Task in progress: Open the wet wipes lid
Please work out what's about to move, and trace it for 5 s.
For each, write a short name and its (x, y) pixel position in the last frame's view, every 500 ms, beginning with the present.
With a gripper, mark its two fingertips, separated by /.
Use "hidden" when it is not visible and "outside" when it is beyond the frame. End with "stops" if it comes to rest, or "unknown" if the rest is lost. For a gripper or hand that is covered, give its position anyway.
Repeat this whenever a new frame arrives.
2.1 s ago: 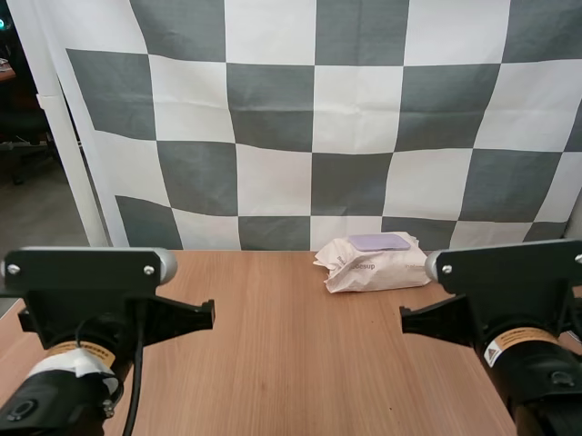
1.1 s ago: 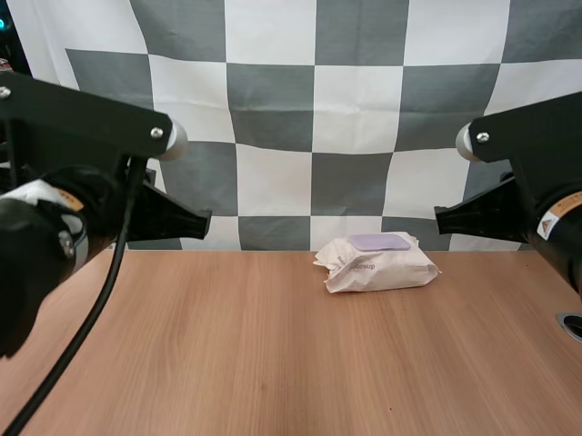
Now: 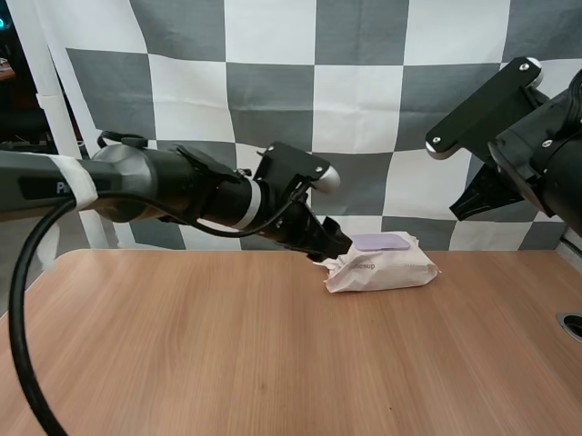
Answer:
robot's left gripper: (312, 231)/(345, 250) (328, 232)/(350, 263) (336, 240)/(359, 266) (338, 255)/(357, 281) (344, 262)/(363, 286) (359, 277)/(360, 278) (363, 280)/(363, 282) stops
robot's right gripper: (513, 168)/(520, 164) (491, 186)/(546, 149) (487, 177)/(541, 139) (487, 175)/(540, 136) (493, 176)/(546, 136) (481, 182)/(530, 142) (438, 210)/(476, 173) (479, 249)/(519, 219) (425, 279)/(455, 254) (409, 245)/(436, 218) (401, 251)/(423, 222)

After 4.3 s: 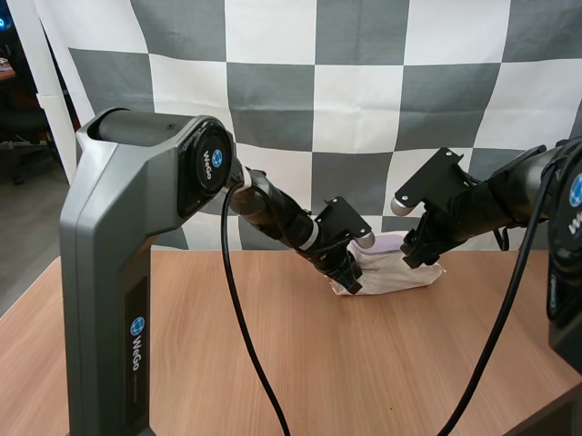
robot's right gripper: (408, 249)/(436, 221) (404, 246)/(428, 218) (403, 261)/(422, 232) (394, 261)/(410, 230) (393, 262)/(410, 231) (396, 261)/(407, 241) (394, 252)/(397, 247) (388, 244)/(388, 243) (376, 211)/(376, 211) (386, 197)/(386, 197) (398, 226)/(418, 198)

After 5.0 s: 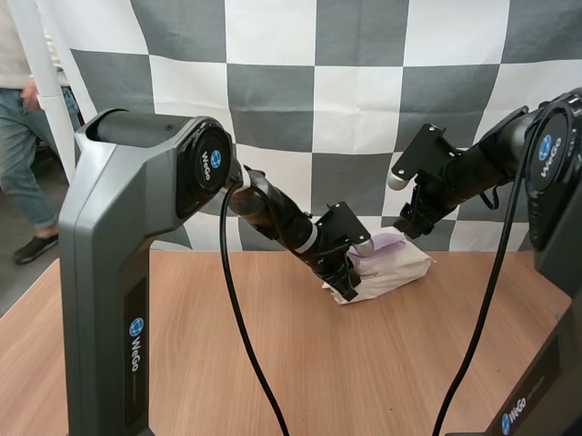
robot's left gripper: (360, 291)/(361, 292) (359, 292)/(359, 293) (358, 293)/(358, 294) (358, 294)/(359, 295) (361, 297)/(361, 298) (360, 297)/(361, 298) (360, 297)/(361, 298) (360, 298)/(360, 298) (358, 295)/(362, 303) (358, 274)/(372, 301) (297, 173)/(320, 200)
robot's right gripper: (398, 226)/(418, 198) (392, 252)/(404, 221) (390, 254)/(401, 222) (389, 242)/(395, 227) (374, 223)/(377, 217) (363, 208)/(365, 206) (356, 225)/(356, 225) (359, 226)/(359, 226) (393, 178)/(393, 178) (430, 130)/(430, 130) (415, 75)/(415, 75)

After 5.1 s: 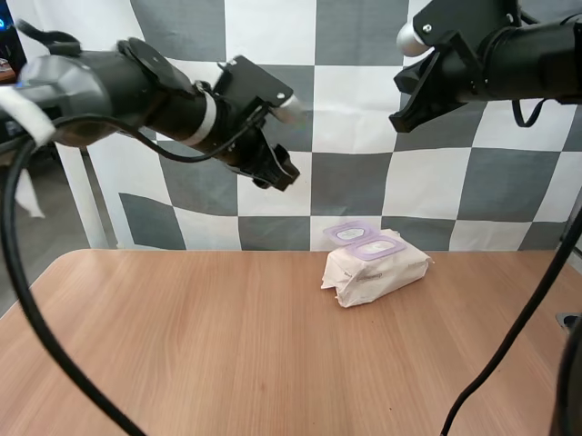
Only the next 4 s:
robot's left gripper: (279, 156)/(303, 179) (242, 107)/(242, 107) (208, 118)/(208, 119) (112, 123)/(113, 123) (142, 190)/(142, 190) (155, 235)/(155, 235) (177, 290)/(177, 290) (175, 306)/(176, 306) (170, 312)/(170, 312)
robot's right gripper: (404, 76)/(404, 76) (352, 109)/(352, 109) (285, 64)/(285, 64) (299, 102)/(299, 102) (376, 187)/(376, 187) (393, 250)/(393, 250) (416, 322)/(416, 322) stops

